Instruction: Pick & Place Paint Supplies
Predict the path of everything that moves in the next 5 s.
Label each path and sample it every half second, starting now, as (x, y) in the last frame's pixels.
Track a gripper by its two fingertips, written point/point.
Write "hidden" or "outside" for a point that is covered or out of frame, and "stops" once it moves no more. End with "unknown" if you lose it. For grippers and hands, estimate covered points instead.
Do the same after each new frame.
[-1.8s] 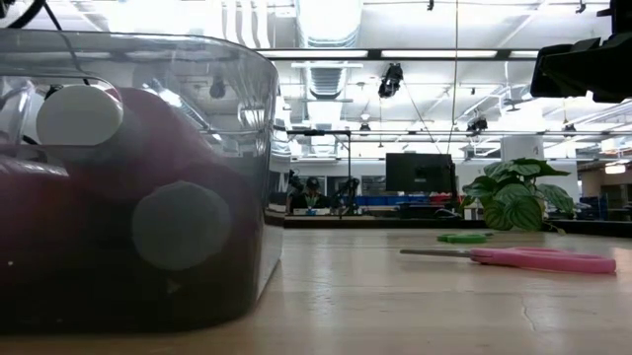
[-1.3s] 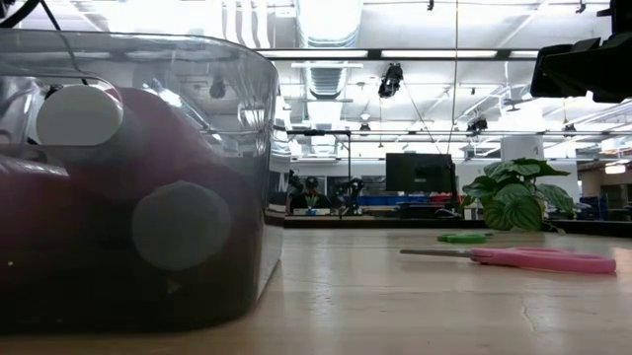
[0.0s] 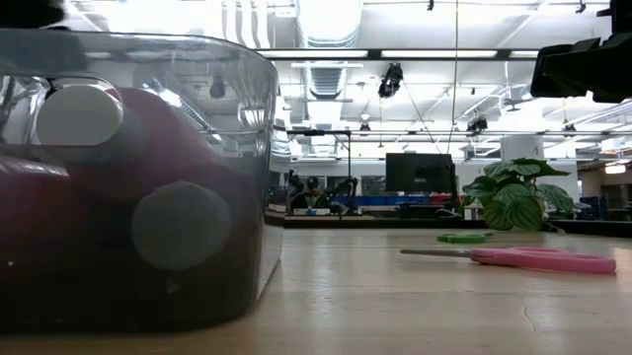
robot's left gripper: outside outside (188, 1)/outside (191, 35)/(188, 23) (191, 36)/(188, 23) (191, 38)/(188, 26) (186, 59)/(183, 49) (163, 110)/(159, 102) (151, 126)/(147, 120) stops
robot's right gripper: (543, 66)/(542, 66) (543, 66)/(542, 66) (543, 66)/(542, 66) (543, 66)/(542, 66) (543, 66)/(542, 66) (543, 66)/(542, 66) (543, 66)/(542, 66) (530, 65)/(529, 65) (516, 34)/(515, 35) (497, 44)/(496, 45) (451, 41)/(450, 41)

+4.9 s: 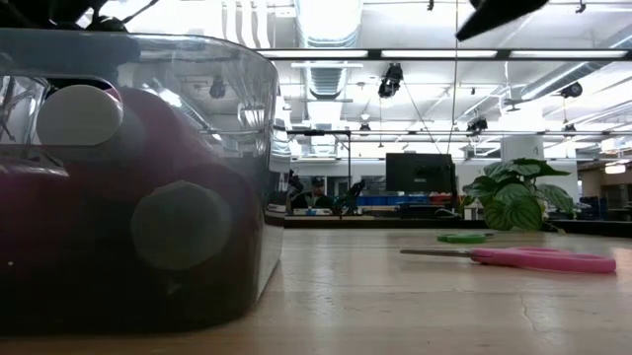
green scissors: (464, 238) (464, 238) (464, 238) (464, 238) (464, 238) (470, 238) (437, 201) (369, 140) hidden hidden hidden
robot's right gripper: (459, 39)/(459, 40) (456, 83)/(455, 83) (473, 171)/(472, 171) (484, 208)/(469, 205) (497, 244)/(479, 240) (490, 247)/(489, 247) (460, 216)/(459, 216) (362, 111)/(361, 111) (294, 63)/(294, 64) (206, 95)/(206, 96) (184, 172)/(184, 172)

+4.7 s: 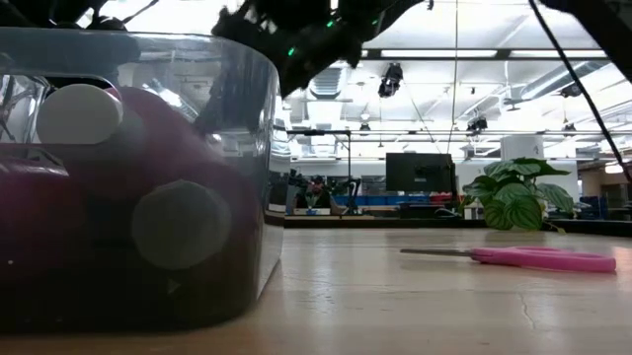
robot's left gripper: (151, 126)/(147, 120) (151, 126)/(147, 120) (151, 126)/(147, 120) (151, 126)/(147, 120) (151, 126)/(147, 120) (151, 126)/(147, 120) (151, 126)/(147, 120) (151, 126)/(147, 120) (151, 126)/(147, 120) (154, 122)/(156, 109) (165, 124)/(171, 111)
robot's right gripper: (196, 128)/(196, 128) (182, 187)/(182, 187) (186, 191)/(188, 193) (183, 174)/(187, 178) (204, 68)/(206, 74) (318, 68)/(318, 75) (395, 56)/(393, 63) stops

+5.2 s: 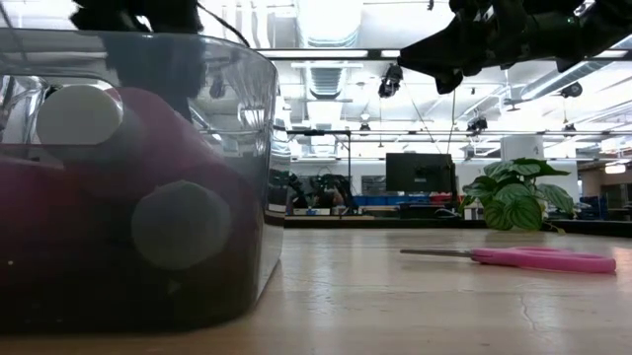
robot's left gripper: (176, 147)/(186, 133) (180, 206)/(190, 197) (182, 223)/(191, 216) (176, 241)/(182, 239) (181, 240)/(181, 240) (184, 236)/(184, 236) (169, 194)/(169, 194) (96, 141)/(97, 140) outside outside outside

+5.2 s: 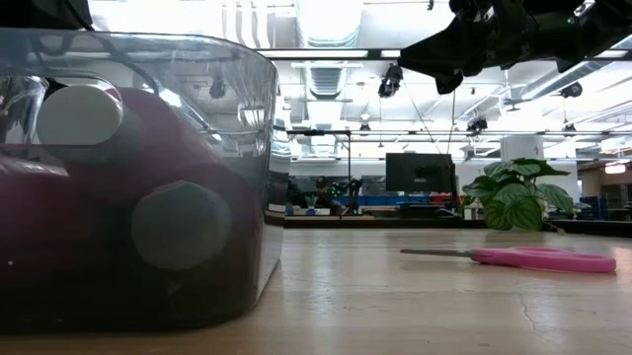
robot's left gripper: outside outside outside (113, 143)/(117, 134) (224, 88)/(226, 81) (231, 76)/(233, 69) (231, 78)/(233, 70) (230, 80)/(231, 73) (230, 80)/(232, 73) (230, 80)/(231, 73) (226, 87)/(228, 80)
robot's right gripper: (399, 57)/(396, 63) (399, 57)/(396, 63) (399, 57)/(396, 63) (399, 57)/(396, 63) (399, 57)/(396, 63) (399, 57)/(396, 63) (399, 57)/(396, 63) (399, 57)/(396, 62) (399, 68)/(399, 77) (481, 138)/(478, 145) (502, 174)/(498, 180)

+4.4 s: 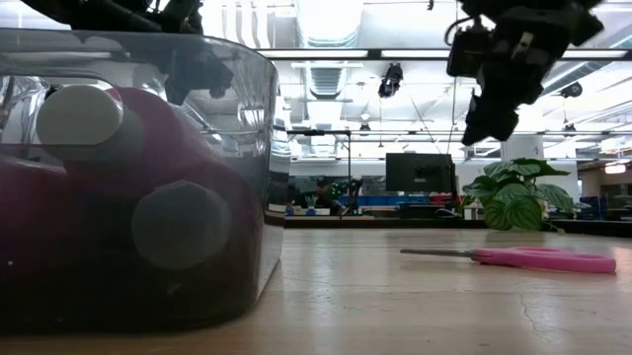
pink scissors: (519, 258) (519, 258) (519, 258) (516, 258) (505, 256) (504, 255) (498, 251) (442, 172) (358, 173) (275, 175) hidden
robot's left gripper: (230, 80)/(232, 73) (227, 85)/(229, 77) (225, 89)/(227, 82) (221, 95)/(223, 88) (220, 96)/(222, 89) (220, 97)/(222, 90) (220, 97)/(222, 90) (219, 98)/(221, 91) (215, 103)/(217, 96) stops
robot's right gripper: (470, 135)/(467, 142) (501, 167)/(496, 173) (523, 200)/(519, 205) (547, 244)/(540, 245) (532, 254)/(526, 253) (533, 257)/(533, 257) (524, 248)/(524, 248) (469, 182)/(469, 182) (350, 125)/(350, 125) (293, 176)/(293, 176) (246, 202)/(246, 202)

